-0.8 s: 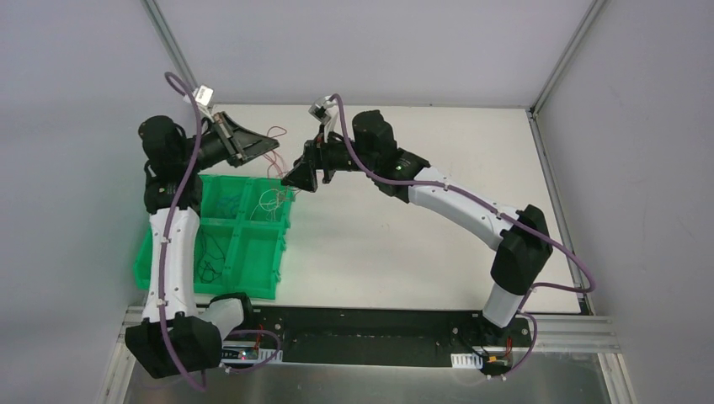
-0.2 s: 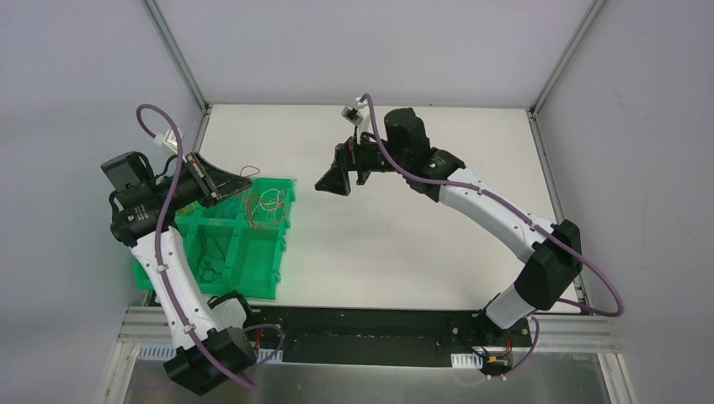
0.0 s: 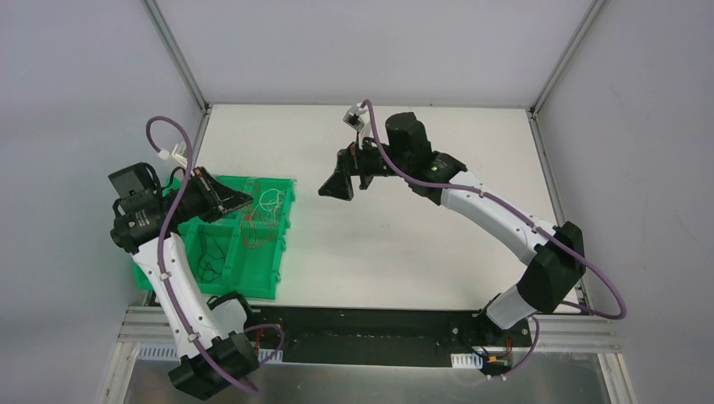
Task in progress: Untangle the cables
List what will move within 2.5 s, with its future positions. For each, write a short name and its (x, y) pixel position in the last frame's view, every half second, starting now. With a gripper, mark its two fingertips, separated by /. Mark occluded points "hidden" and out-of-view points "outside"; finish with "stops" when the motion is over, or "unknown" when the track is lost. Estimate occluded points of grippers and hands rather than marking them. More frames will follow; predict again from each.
thin red cable: (258, 223) (255, 259) stops
robot's left gripper: (250, 193)/(251, 193) (252, 225)/(252, 224) (247, 232)/(247, 231) (248, 249)/(249, 248) (245, 247)/(257, 242) (221, 212)/(255, 202)
robot's right gripper: (319, 190)/(334, 173) (327, 197)/(342, 179) (332, 200)/(348, 183) (334, 197)/(350, 180) (337, 193)/(353, 177) (345, 191)/(362, 177)

